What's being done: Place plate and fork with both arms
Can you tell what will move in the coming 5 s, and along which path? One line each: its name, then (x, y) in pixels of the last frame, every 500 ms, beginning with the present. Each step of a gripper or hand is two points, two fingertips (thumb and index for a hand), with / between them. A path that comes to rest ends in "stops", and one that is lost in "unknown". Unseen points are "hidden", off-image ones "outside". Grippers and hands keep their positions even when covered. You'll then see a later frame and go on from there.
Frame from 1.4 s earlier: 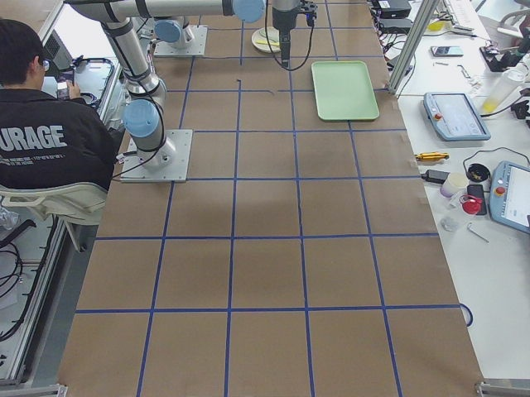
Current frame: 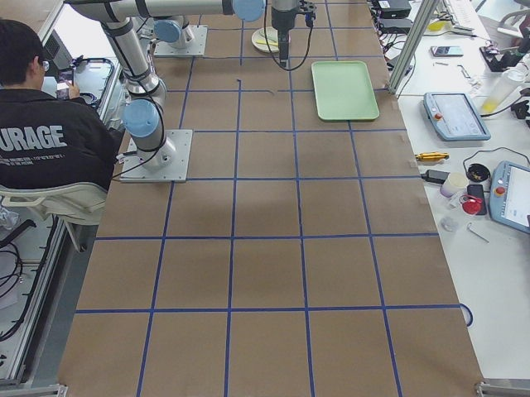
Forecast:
white round plate: (270, 40) (270, 40) (270, 40) (270, 40) (270, 40) (270, 40) (270, 40) (275, 40) (282, 42) (302, 44) (318, 52)
yellow plastic fork: (269, 44) (269, 44) (269, 44) (269, 44) (269, 44) (269, 44) (269, 44) (274, 44) (281, 45) (301, 48) (317, 57)
pale green spoon: (270, 37) (270, 37) (270, 37) (270, 37) (270, 37) (270, 37) (270, 37) (274, 38) (281, 39) (300, 42) (316, 51)
robot's left gripper: outside outside outside outside (271, 3)/(272, 12) (269, 15)/(268, 23) (270, 22)/(269, 29) (271, 27)/(271, 28) (281, 27)/(281, 27) (296, 28)/(296, 29) (317, 41)/(317, 41)

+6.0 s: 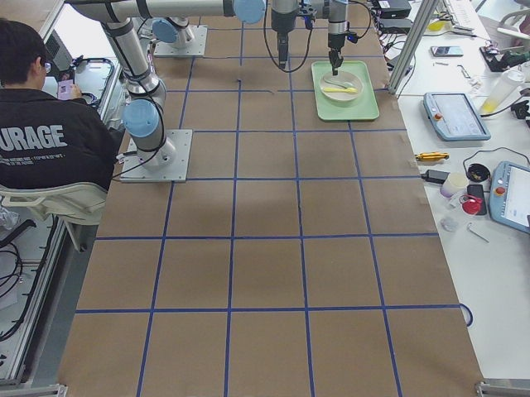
person's hand: (71, 86)/(76, 84) (68, 86)/(77, 85) (65, 87)/(77, 85) (65, 84)/(76, 82) (64, 81)/(74, 79) (59, 79)/(70, 77) (52, 78)/(64, 76) (49, 74)/(60, 73) (49, 72)/(60, 72) outside outside
robot's left gripper: (334, 73)/(334, 73) (330, 53)/(334, 59) (308, 10)/(311, 20) outside/(288, 5) stops
robot's right gripper: (281, 53)/(282, 69) (281, 53)/(282, 69) (281, 53)/(282, 69) (283, 53)/(283, 69) (301, 56)/(305, 72) (329, 64)/(332, 78) (340, 76)/(341, 90) (336, 81)/(336, 93) (332, 86)/(332, 94) (332, 89)/(333, 93) (333, 86)/(333, 90)

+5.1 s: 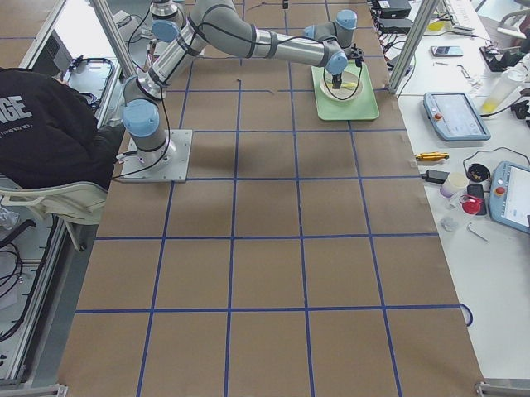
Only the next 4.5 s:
yellow plastic fork: (341, 85) (341, 93) (342, 101) (342, 108) stops
robot's right gripper: (333, 85)/(333, 89) (332, 93)/(333, 97) (332, 105)/(333, 109) (334, 108)/(335, 113) (331, 97)/(334, 110) (310, 79)/(311, 95) (281, 59)/(281, 75) (283, 52)/(283, 68) stops

